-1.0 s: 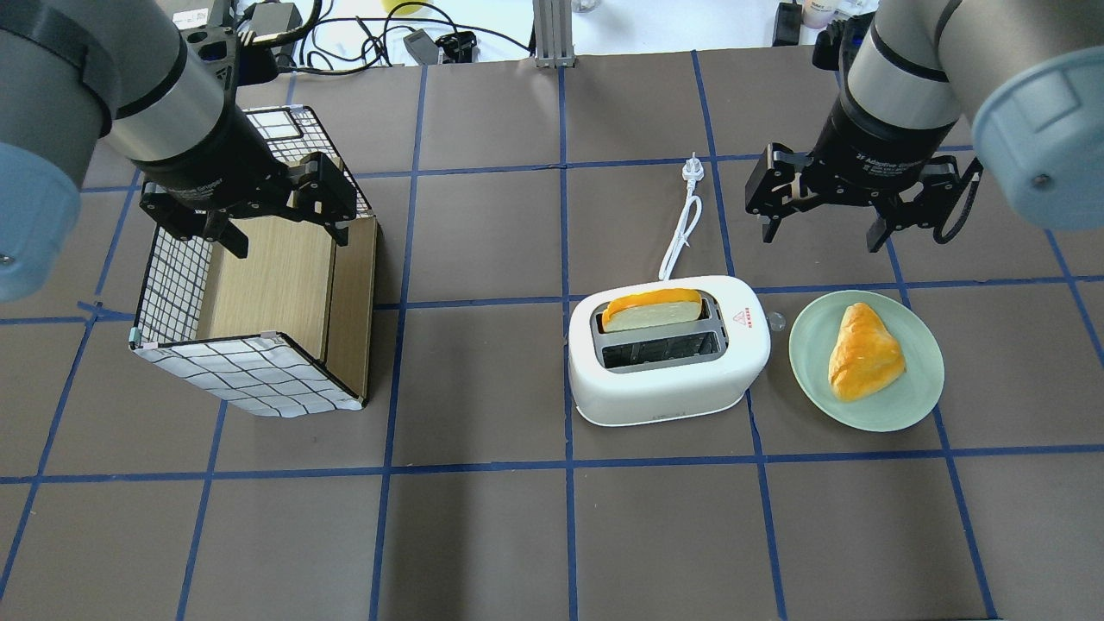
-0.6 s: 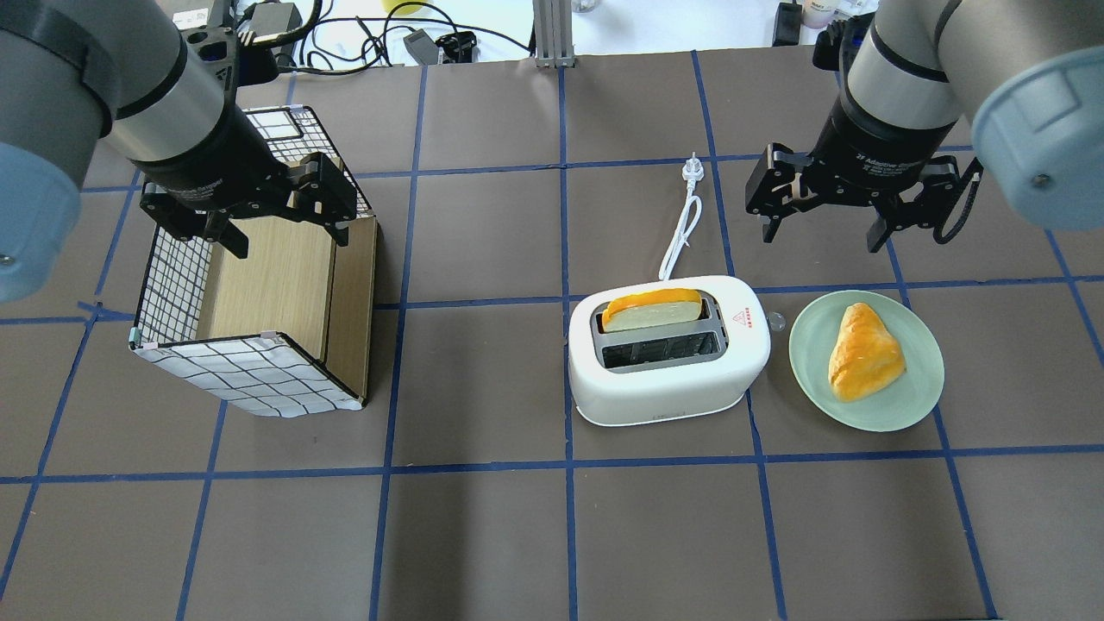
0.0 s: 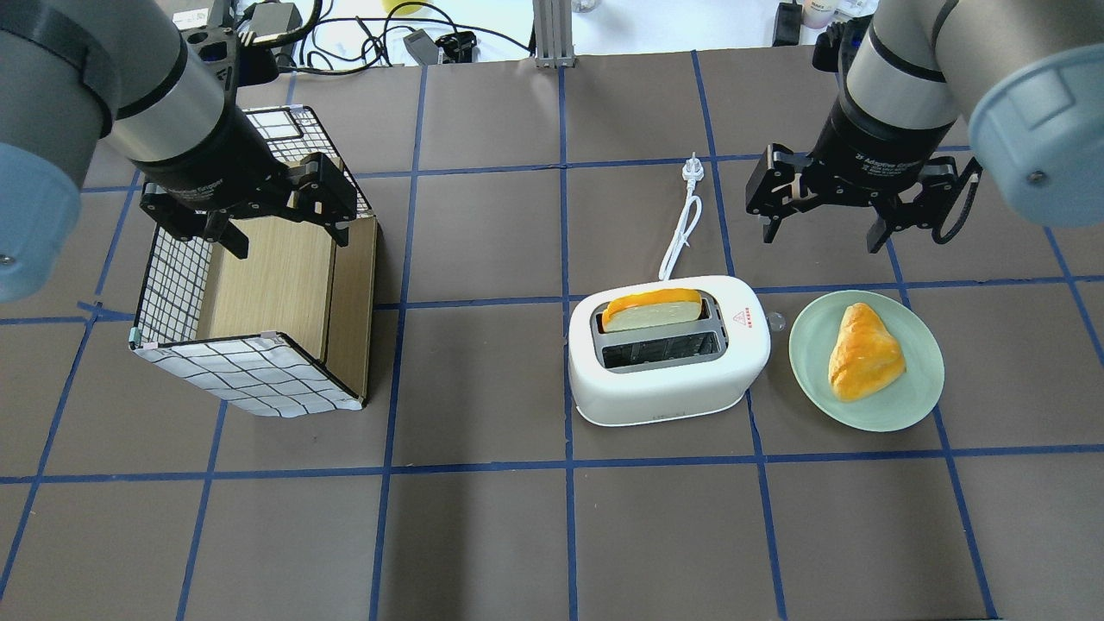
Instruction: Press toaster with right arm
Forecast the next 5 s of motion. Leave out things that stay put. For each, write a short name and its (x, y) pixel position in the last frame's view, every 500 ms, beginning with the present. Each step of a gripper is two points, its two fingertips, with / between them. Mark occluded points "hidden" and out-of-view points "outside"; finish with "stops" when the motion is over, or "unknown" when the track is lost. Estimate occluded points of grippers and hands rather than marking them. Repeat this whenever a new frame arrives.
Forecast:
robot's right gripper: (772, 234)/(867, 244) (774, 237)/(869, 246) (773, 237)/(867, 246) (772, 235)/(866, 245) (778, 225)/(868, 235) (790, 230)/(854, 237) (831, 230)/(832, 230) (816, 263)/(816, 263) (799, 305)/(800, 305) (792, 314)/(793, 315) (783, 315)/(784, 315)

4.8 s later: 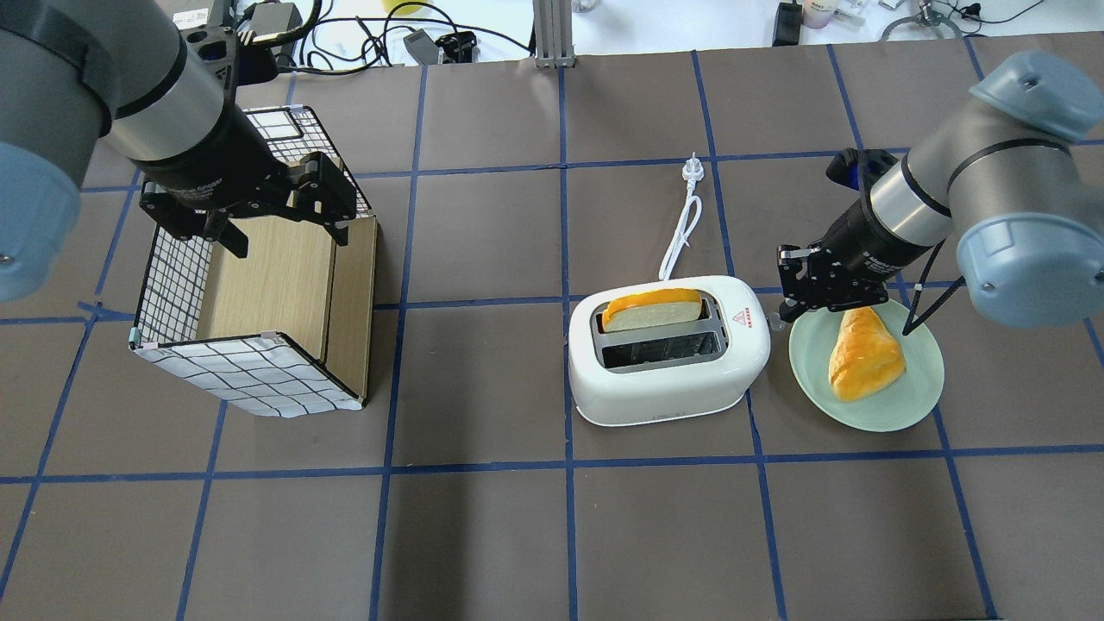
robot's right gripper: (786, 313)/(786, 313) (780, 319)/(781, 319) (776, 324)/(776, 324) (771, 323)/(771, 323) (769, 323)/(769, 323) (770, 322)/(770, 322) (777, 314)/(779, 315) (782, 286)/(834, 304) (826, 249)/(909, 268) (839, 211)/(933, 220) (792, 210)/(886, 211)

